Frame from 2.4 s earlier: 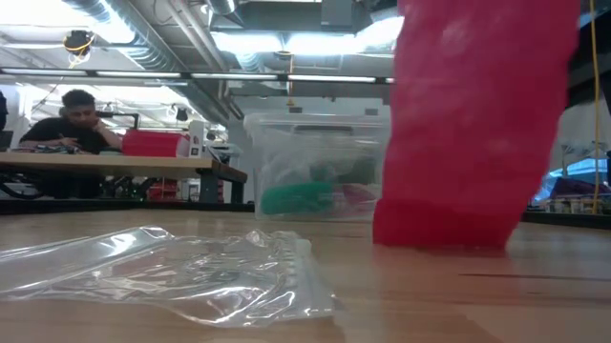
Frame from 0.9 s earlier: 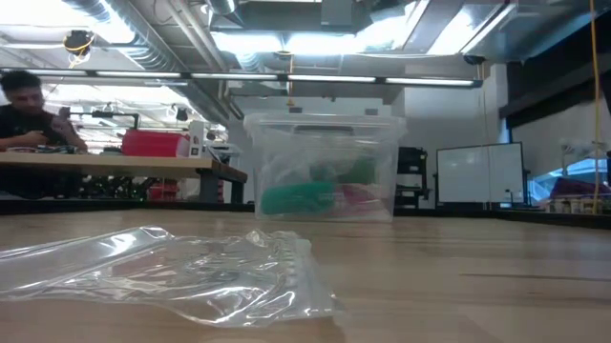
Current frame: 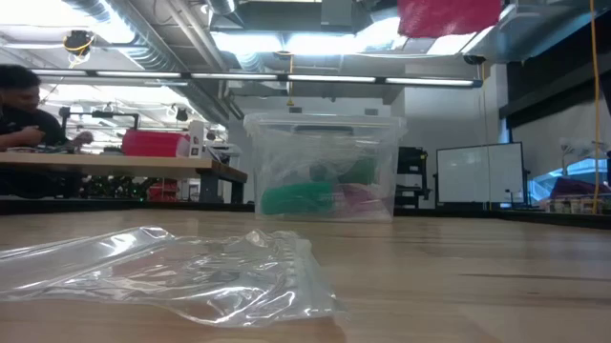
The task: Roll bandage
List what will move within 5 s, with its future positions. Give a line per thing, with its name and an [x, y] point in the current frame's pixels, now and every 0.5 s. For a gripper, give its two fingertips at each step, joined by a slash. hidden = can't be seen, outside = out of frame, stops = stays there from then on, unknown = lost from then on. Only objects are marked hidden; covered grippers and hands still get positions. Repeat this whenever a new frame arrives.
red bandage: [448, 16] hidden hidden hidden hidden hidden [416, 19] [395, 36] [394, 41] stops
robot's right gripper: outside outside outside outside outside outside outside outside outside/[432, 4] outside outside

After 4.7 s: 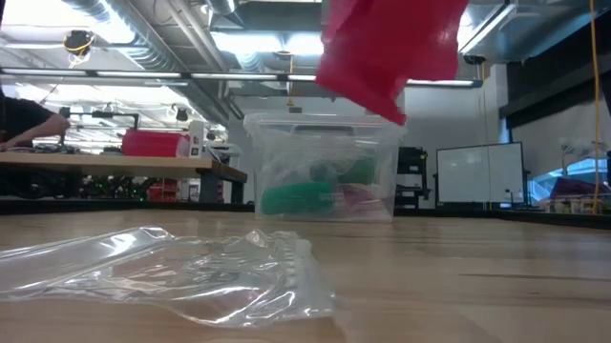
red bandage: [392, 48] [389, 42] [386, 36] [399, 32] [412, 28] [426, 24] [429, 46] [408, 92] [418, 116] [409, 114] [404, 113]
robot's right gripper: outside outside/[479, 25] outside outside outside outside [439, 2]/[440, 12] outside outside outside outside

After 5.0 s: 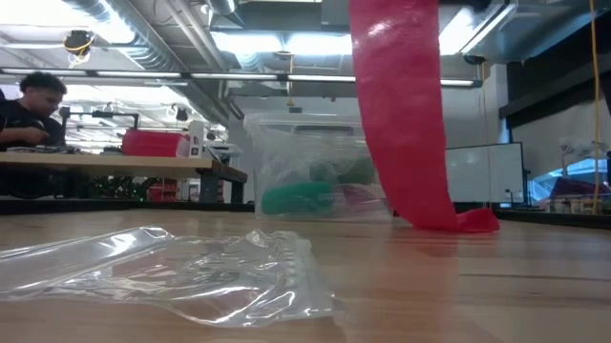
red bandage: [405, 112] [409, 114] [428, 118] [413, 116] [408, 114] [410, 113] [411, 113] [414, 113] [442, 112] [477, 117] [465, 115]
robot's right gripper: outside/[415, 1] outside outside [395, 9]/[395, 9] [391, 8]/[391, 10] outside [411, 9]/[409, 32] [399, 27]/[399, 30] outside outside outside

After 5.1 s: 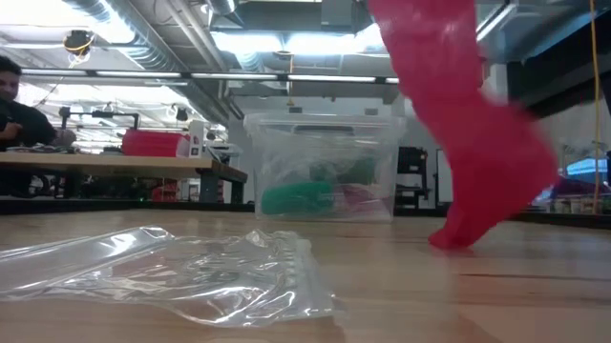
red bandage: [462, 114] [401, 122] [383, 126] [392, 127] [392, 123] [394, 120] [415, 118] [460, 113] [487, 54] [468, 22] [449, 9]
robot's left gripper: outside outside outside outside outside outside outside outside [367, 1]/[367, 1] [372, 12]/[373, 12] [376, 2]/[377, 2]
robot's right gripper: outside [458, 47]/[454, 58] [421, 66]/[419, 80] [401, 49]/[394, 67] [388, 22]/[374, 48] [375, 47]/[370, 56] outside outside outside outside outside

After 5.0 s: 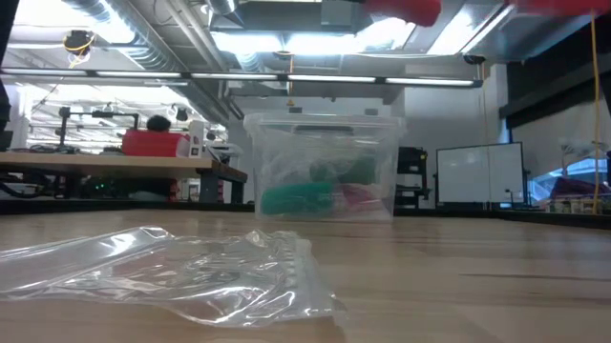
red bandage: [449, 9] hidden hidden hidden [397, 15] [415, 20] [439, 27] [452, 36] [453, 44] [454, 44] [445, 63]
robot's left gripper: [375, 4]/[375, 4] outside outside outside outside outside outside [430, 37]/[431, 35] [422, 48]/[423, 47] [418, 57]/[419, 56] [418, 58]/[418, 58]
robot's right gripper: outside outside outside outside [370, 13]/[371, 13] [347, 38]/[358, 56] [366, 58]/[383, 69] [366, 74]/[384, 85] [392, 69]/[406, 72] [400, 25]/[410, 39] outside/[408, 1]

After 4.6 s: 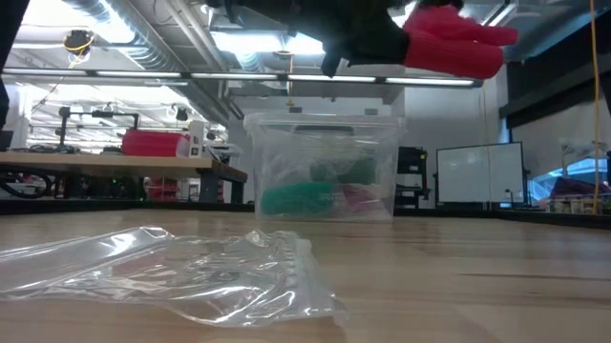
red bandage: [454, 44] [441, 70] [441, 69] [440, 69] [440, 63] [449, 48] [489, 28] [486, 104] [459, 131] [456, 137] [459, 134]
robot's left gripper: [418, 57]/[418, 57] [418, 57]/[419, 57] [420, 54]/[421, 54] [419, 49]/[420, 48] [421, 46]/[422, 45] [436, 22]/[437, 21] [426, 13]/[427, 12] outside outside outside outside
robot's right gripper: [395, 10]/[407, 26] outside/[417, 6] outside outside [460, 9]/[443, 22] outside outside outside outside/[479, 8] [479, 24]/[465, 50] [468, 36]/[455, 59]

